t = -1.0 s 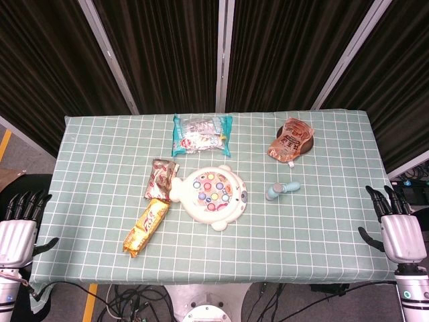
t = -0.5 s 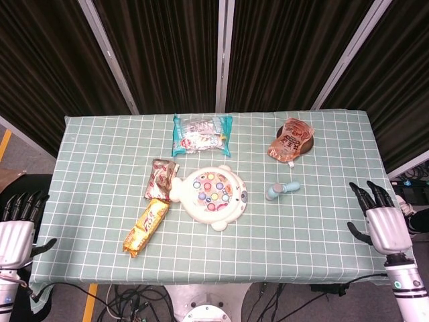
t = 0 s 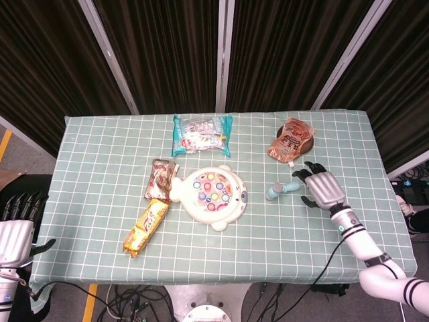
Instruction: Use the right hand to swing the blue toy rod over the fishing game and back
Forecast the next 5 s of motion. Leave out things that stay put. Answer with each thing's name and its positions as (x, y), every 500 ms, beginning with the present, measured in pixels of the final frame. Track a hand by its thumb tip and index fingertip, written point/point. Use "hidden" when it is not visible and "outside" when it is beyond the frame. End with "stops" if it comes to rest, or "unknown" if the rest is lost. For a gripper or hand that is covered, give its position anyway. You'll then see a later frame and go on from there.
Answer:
light blue toy rod: (281, 190) (281, 190) (281, 190) (281, 190) (281, 188) (281, 183) (266, 184) (239, 188) (226, 188) (220, 187) (210, 188)
left robot hand: (54, 240)/(48, 197) (52, 240)/(44, 196) (50, 241)/(41, 197) (49, 241)/(40, 198) (48, 241)/(40, 197) (47, 241)/(39, 197) (48, 241)/(40, 197) (48, 243)/(39, 199) stops
right robot hand: (302, 197)/(293, 174) (283, 193)/(276, 180) (281, 193)/(275, 182) (281, 192)/(277, 182) (282, 191)/(278, 181) (282, 186)/(279, 176) (267, 188)/(262, 178) (241, 192)/(232, 180) (229, 191)/(218, 179) (223, 190)/(212, 178) (213, 191)/(201, 180)

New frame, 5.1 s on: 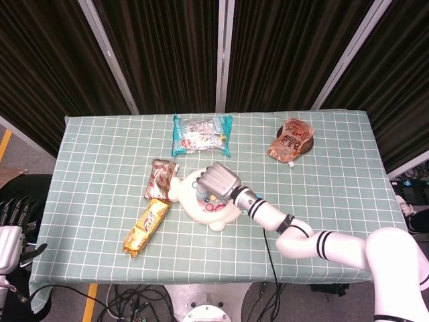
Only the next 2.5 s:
light blue toy rod: (207, 188) (225, 179) (270, 178) (274, 187) stops
right robot hand: (210, 192)/(198, 180) (228, 183)/(217, 170) (271, 185)/(265, 172) (274, 191)/(270, 180) (274, 193)/(268, 183) (275, 193)/(266, 183)

